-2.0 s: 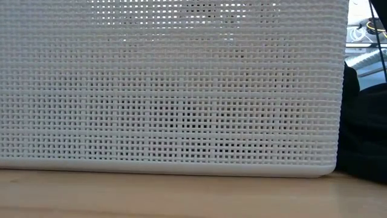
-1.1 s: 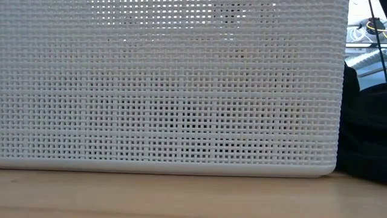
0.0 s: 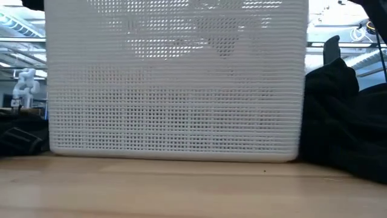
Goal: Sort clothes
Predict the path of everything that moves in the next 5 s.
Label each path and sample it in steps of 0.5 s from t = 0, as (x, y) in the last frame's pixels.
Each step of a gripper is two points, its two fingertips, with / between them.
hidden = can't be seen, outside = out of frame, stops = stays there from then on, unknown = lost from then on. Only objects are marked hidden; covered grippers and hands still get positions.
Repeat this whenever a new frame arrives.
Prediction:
white woven plastic basket: (176, 61) (161, 70) (157, 69) (157, 69) (157, 69) (157, 69) (159, 70) (173, 73) (184, 77) (180, 76) (180, 76)
left gripper: (91, 18)/(91, 14) (91, 19)/(91, 15) (91, 19)/(91, 15) (91, 19)/(91, 15) (91, 18)/(91, 14) (91, 18)/(91, 14) (91, 18)/(92, 14) (91, 19)/(93, 15) (92, 19)/(93, 15) (93, 19)/(94, 15) (94, 40)/(96, 36)
right gripper: (221, 57)/(229, 54) (209, 61)/(215, 59) (204, 51)/(212, 50) outside outside outside outside (251, 6)/(256, 6) (261, 22)/(267, 23) (292, 19)/(299, 19) (293, 17)/(300, 17)

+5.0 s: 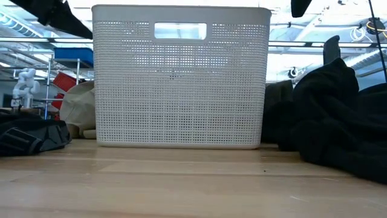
khaki trousers: (100, 111) (100, 111) (99, 111) (98, 112) (97, 107) (88, 70) (68, 9) (76, 8) (83, 6) (74, 29) (60, 58)
left gripper: (94, 40)/(96, 36) (106, 44)/(109, 39) (103, 63)/(110, 58) (99, 82)/(111, 78) (98, 81)/(111, 78) (103, 19)/(107, 17) outside outside outside outside outside
right gripper: (293, 17)/(300, 17) (278, 23)/(285, 23) (271, 22)/(277, 23) (263, 22)/(269, 22) (260, 20)/(265, 21) (272, 16)/(278, 17) outside outside outside outside outside

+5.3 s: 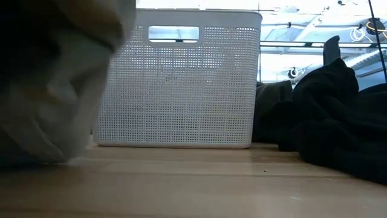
khaki trousers: (51, 76) (169, 97) (127, 79) (109, 79) (111, 81) (112, 81) (111, 79) (117, 81) (121, 82) (121, 82) (124, 84)
black and grey patterned garment: hidden hidden hidden hidden hidden (175, 119) hidden hidden hidden (175, 94) (160, 94)

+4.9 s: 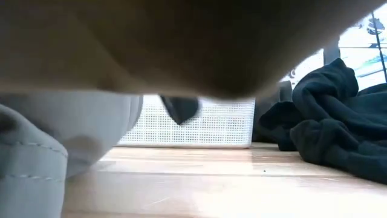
khaki trousers: (121, 82) (136, 92) (159, 102) (193, 109) stops

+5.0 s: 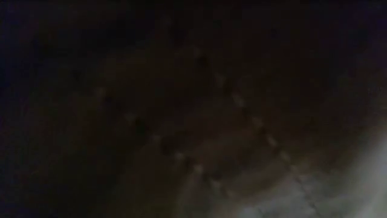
khaki trousers: (193, 109) (193, 109) (193, 109) (151, 61) (163, 76) (190, 110) (190, 115) (188, 115) (185, 115) (189, 117) (184, 105)
right gripper: outside outside outside outside outside outside (259, 93)/(285, 93) (232, 103)/(262, 103) (220, 112)/(246, 112) (230, 124)/(239, 124) outside

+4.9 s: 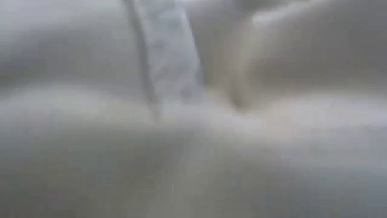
khaki trousers: (190, 106) (157, 100) (124, 94) (133, 76) (158, 95) (171, 106) (165, 107) (151, 109) (146, 109) (152, 111) (154, 133)
right gripper: outside outside outside outside outside outside outside outside outside (91, 115)/(102, 117) (133, 156)/(146, 161)

